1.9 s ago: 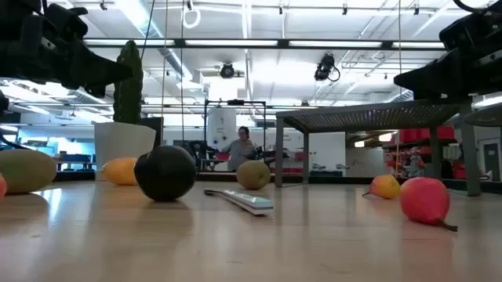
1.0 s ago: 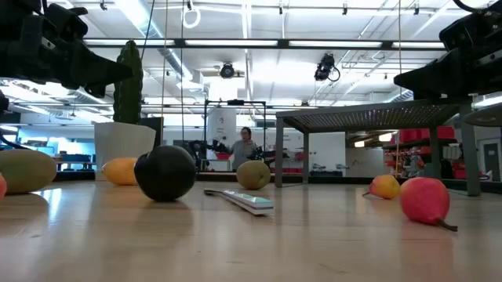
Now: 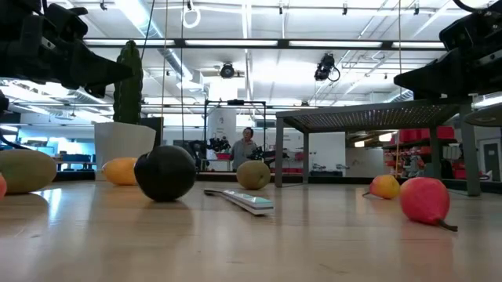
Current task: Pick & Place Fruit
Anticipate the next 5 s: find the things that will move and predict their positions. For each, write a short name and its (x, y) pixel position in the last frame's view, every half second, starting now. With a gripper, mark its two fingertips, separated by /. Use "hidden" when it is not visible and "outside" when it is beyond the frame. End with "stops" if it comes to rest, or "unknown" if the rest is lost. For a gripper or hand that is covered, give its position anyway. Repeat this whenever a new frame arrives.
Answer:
robot's left gripper: (134, 75)/(133, 74) (134, 75)/(133, 74) (134, 75)/(133, 74) (134, 75)/(133, 74) (134, 75)/(133, 74) (136, 76)/(135, 76) (135, 75)/(135, 74) (136, 38)/(136, 37) (138, 16)/(137, 14) (187, 7)/(186, 4) (203, 24)/(199, 6)
robot's right gripper: (394, 83)/(394, 83) (394, 83)/(394, 83) (394, 83)/(394, 83) (394, 83)/(394, 83) (394, 83)/(394, 83) (394, 83)/(394, 83) (394, 83)/(394, 83) (392, 70)/(392, 70) (387, 19)/(387, 19) (430, 33)/(429, 34) outside

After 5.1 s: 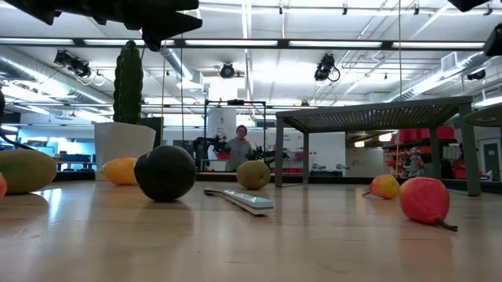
teal collapsible bowl: (500, 124) (500, 124) (500, 124) (500, 124) (500, 125) (466, 56) (372, 19) (340, 46) (333, 78) (357, 76) (358, 81)
robot's left gripper: (202, 22)/(199, 3) (200, 21)/(197, 2) (198, 31)/(196, 15) stops
robot's right gripper: outside outside outside outside outside (478, 27)/(475, 30) (380, 24)/(380, 26) (361, 55)/(362, 57) (357, 79)/(359, 80) (379, 79)/(380, 80) (374, 77)/(376, 78)

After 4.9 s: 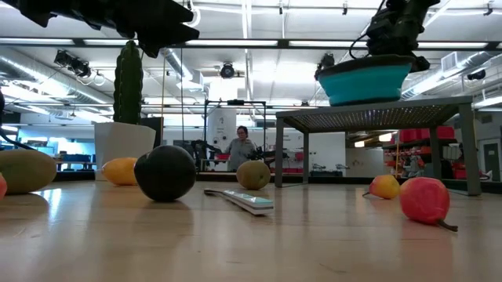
teal collapsible bowl: (365, 81) (333, 81) (336, 86) (335, 87) (335, 88) (340, 88) stops
robot's left gripper: (200, 34)/(194, 17) (199, 33)/(193, 16) (198, 38)/(191, 21) (198, 37)/(191, 20) (198, 38)/(191, 20) (198, 38)/(191, 20) (198, 40)/(194, 23) (200, 34)/(200, 15) (207, 33)/(209, 13) (237, 64)/(246, 49) (247, 85)/(261, 64)
robot's right gripper: (385, 78)/(386, 79) (356, 83)/(357, 84) (359, 86)/(361, 87) (359, 86)/(363, 89) (360, 84)/(364, 88) (366, 70)/(371, 76) (358, 57)/(361, 64) (351, 22)/(353, 30) (345, 6)/(348, 15) (330, 3)/(334, 10) (341, 16)/(345, 21)

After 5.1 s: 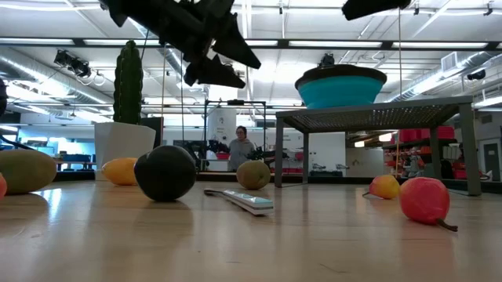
round brown-green pear: (253, 175) (253, 175) (253, 175) (253, 175) (253, 175) (252, 175) (249, 175) (254, 126) (260, 78) (265, 29) (286, 26)
robot's left gripper: (245, 84)/(261, 65) (255, 95)/(273, 80) (256, 101)/(273, 90) (258, 128)/(276, 118) (255, 147)/(271, 146) (254, 161)/(271, 162) (249, 175)/(267, 181) (247, 176)/(263, 182) (255, 113)/(272, 107) (268, 36)/(282, 17) (295, 8)/outside
robot's right gripper: (343, 11)/(346, 17) outside/(352, 8) outside/(364, 8) (364, 0)/(365, 10) (365, 13)/(366, 20) (364, 14)/(365, 19) (364, 14)/(366, 20) (365, 14)/(366, 20) outside/(374, 7) outside/(378, 5) outside/(379, 5)

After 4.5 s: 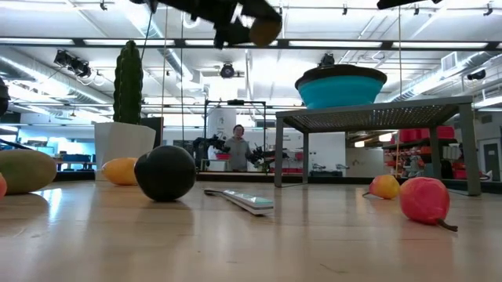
round brown-green pear: (265, 29) (286, 26) (306, 23) (322, 20) hidden hidden hidden hidden hidden hidden hidden
robot's left gripper: (268, 36)/(282, 17) (295, 8)/outside (323, 22)/(341, 4) (321, 31)/(339, 14) (320, 46)/(343, 32) (315, 36)/(338, 20) (282, 8)/outside (243, 40)/(257, 19) (174, 96)/(182, 79) (127, 130)/(140, 120) (109, 136)/(125, 140)
robot's right gripper: outside/(378, 5) outside/(379, 5) outside outside outside outside outside outside outside outside outside

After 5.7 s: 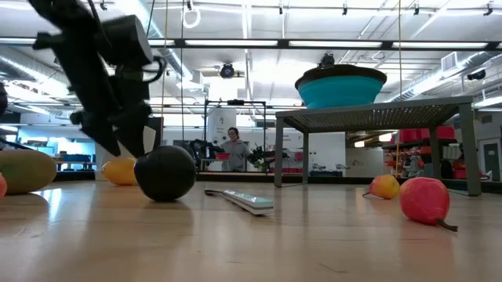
yellow-orange mango: (125, 172) (125, 172) (133, 166) (149, 151) (202, 101) (255, 50) (286, 30) (299, 37) (310, 42) hidden hidden
robot's left gripper: (119, 156)/(142, 161) (123, 175)/(147, 178) (133, 182)/(152, 185) (172, 167)/(185, 162) (230, 91)/(242, 83) (272, 37)/(284, 26) (294, 30)/(307, 20) (304, 35)/(317, 26) (315, 47)/(329, 39) (313, 59)/(330, 49) (311, 36)/(324, 24)

